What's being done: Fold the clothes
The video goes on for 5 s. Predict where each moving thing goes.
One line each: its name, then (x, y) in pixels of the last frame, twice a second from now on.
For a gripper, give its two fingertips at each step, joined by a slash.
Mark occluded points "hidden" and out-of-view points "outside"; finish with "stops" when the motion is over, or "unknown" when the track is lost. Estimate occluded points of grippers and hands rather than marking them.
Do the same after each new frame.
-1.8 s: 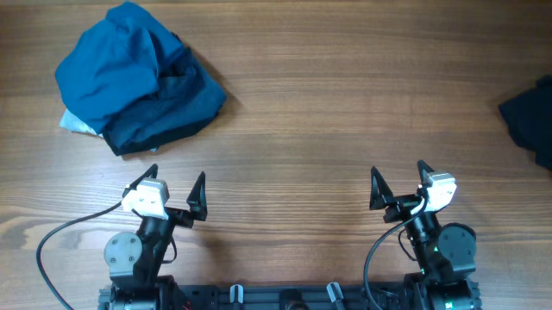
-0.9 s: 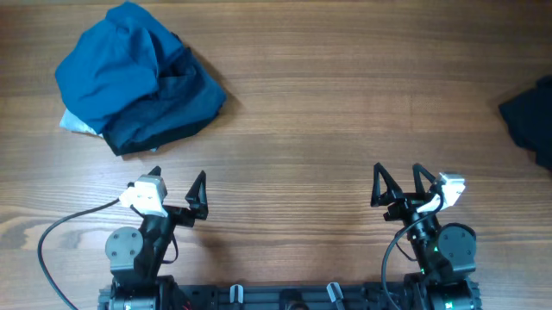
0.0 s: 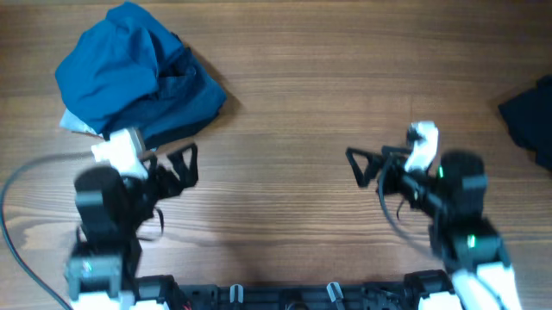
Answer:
black t-shirt: (532, 121) (532, 121) (532, 121) (532, 121) (473, 111) (417, 100) (406, 93) (483, 85) (392, 45) (402, 142) (405, 140)
robot's left gripper: (154, 154)/(192, 144) (140, 111)/(184, 96) (141, 120)/(185, 104) (143, 129)/(187, 113) (145, 124)/(188, 108) (145, 119)/(188, 103) (145, 115)/(188, 99) (144, 112)/(187, 97) (143, 105)/(186, 90) stops
robot's right gripper: (349, 149)/(382, 147) (414, 72)/(452, 89) (512, 88)/(535, 116) (505, 107)/(519, 124) (478, 68)/(479, 69) (425, 54)/(456, 70) (441, 92)/(444, 95) outside outside (451, 26)/(473, 36) (367, 59)/(394, 67)

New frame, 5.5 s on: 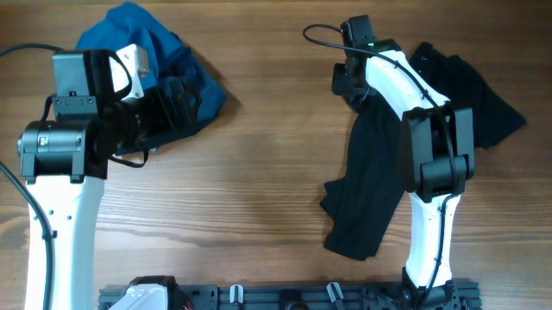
black t-shirt: (408, 138) (385, 133) (313, 140) (315, 137) (331, 122) (384, 77) (384, 77) (384, 77) (382, 80) (371, 90) (360, 101)
robot's left gripper: (155, 109)/(198, 96) (150, 105)/(195, 92) (157, 108)/(201, 96) (202, 133)/(245, 129) (203, 131)/(246, 128) (222, 116)/(261, 116) (296, 98)/(312, 95) (241, 101)/(252, 96) (230, 82)/(247, 77) (212, 92)/(237, 86) (275, 139)/(302, 140)
robot's right gripper: (343, 89)/(353, 90) (289, 54)/(289, 54) (302, 54)/(330, 53) (352, 73)/(371, 80) (416, 12)/(416, 13) (425, 53)/(454, 72) (384, 78)/(394, 82) (300, 104)/(319, 102) (313, 107)/(313, 107) (289, 126)/(291, 126) (359, 102)/(374, 107)

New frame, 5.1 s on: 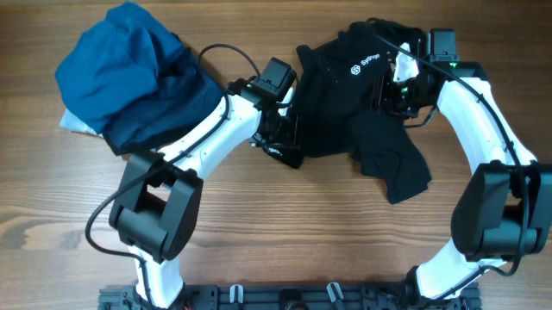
black t-shirt: (358, 103) (358, 103) (358, 105) (358, 105) (358, 105) (357, 105) (358, 104) (363, 105) (367, 105) (367, 105) (302, 121)
robot's left gripper: (275, 138)/(300, 140) (298, 129)/(299, 129) (311, 162)/(311, 162) (269, 115)/(291, 116) (297, 140)/(297, 140) (245, 103)/(245, 103) (232, 104)/(252, 105) (264, 137)/(281, 138) (279, 141)/(290, 141) (295, 138)/(298, 139) (216, 104)/(216, 104)
robot's right gripper: (360, 102)/(375, 107) (361, 102)/(377, 107) (367, 103)/(384, 109) (401, 146)/(429, 165) (403, 153)/(429, 174) (421, 142)/(421, 143) (413, 161)/(413, 161) (450, 144)/(452, 145) (450, 143)/(453, 145) (449, 142)/(452, 143) (439, 127)/(447, 131)

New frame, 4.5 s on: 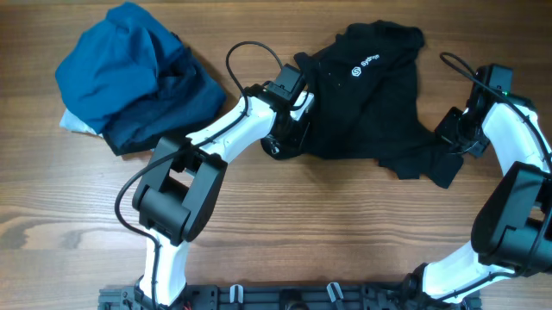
black t-shirt: (367, 105) (302, 121) (299, 125) (315, 108) (348, 110) (348, 110) (348, 111) (345, 111) (329, 115) (315, 115) (326, 112)
robot's left gripper: (295, 138)/(298, 139) (216, 104)/(216, 104) (220, 100)/(220, 100) (220, 69)/(220, 69) (246, 61)/(247, 61) (328, 103)/(351, 115) (325, 131)/(325, 131) (272, 135)/(272, 135) (223, 125)/(223, 125) (209, 124)/(209, 124) (195, 110)/(195, 110)
robot's right gripper: (449, 142)/(452, 143) (439, 127)/(447, 131) (328, 185)/(347, 186) (379, 124)/(379, 124) (436, 74)/(459, 86) (432, 89)/(457, 105) (432, 89)/(457, 105) (431, 90)/(456, 106) (407, 144)/(434, 163) (411, 128)/(412, 128) (450, 97)/(451, 98)

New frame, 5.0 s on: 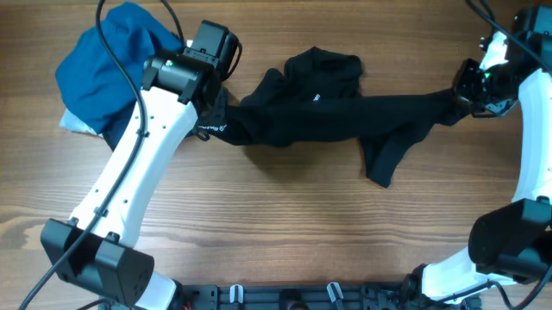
black t-shirt: (326, 112) (310, 120) (305, 120) (329, 113) (325, 122) (315, 132) stops
robot's left gripper: (195, 110)/(195, 110) (189, 122)/(189, 122) (191, 117)/(191, 117) (182, 116)/(182, 116) (182, 104)/(182, 104) (185, 100)/(185, 100) stops
robot's right gripper: (450, 97)/(451, 98) (427, 106)/(432, 108) (381, 153)/(384, 155) (458, 97)/(458, 97) (435, 97)/(443, 101) (399, 119)/(413, 126) (382, 112)/(399, 117) (381, 124)/(381, 124) (424, 103)/(426, 105) (411, 96)/(415, 99) (391, 142)/(401, 148)

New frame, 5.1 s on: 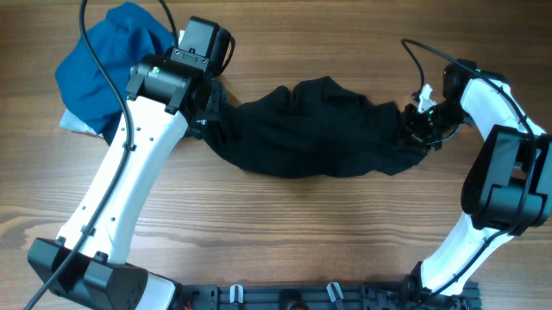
black t-shirt: (316, 133) (316, 133) (334, 124) (357, 104) (373, 93) (378, 120) (368, 138) (360, 143) (360, 143) (366, 144) (398, 150)
robot's left gripper: (188, 99)/(189, 99) (189, 99)/(189, 99) (189, 100)/(189, 100) (204, 61)/(204, 61) (138, 24)/(139, 24) outside (259, 2)/(289, 13) (217, 27)/(262, 41) (234, 61)/(266, 69) (234, 62)/(273, 71) (242, 62)/(272, 69)
robot's right gripper: (386, 140)/(395, 145) (398, 120)/(398, 120) (484, 60)/(484, 60) (514, 43)/(515, 43) outside outside (486, 16)/(511, 37) (501, 60)/(519, 78) (457, 102)/(458, 102) (494, 125)/(495, 126) (526, 100)/(535, 117)

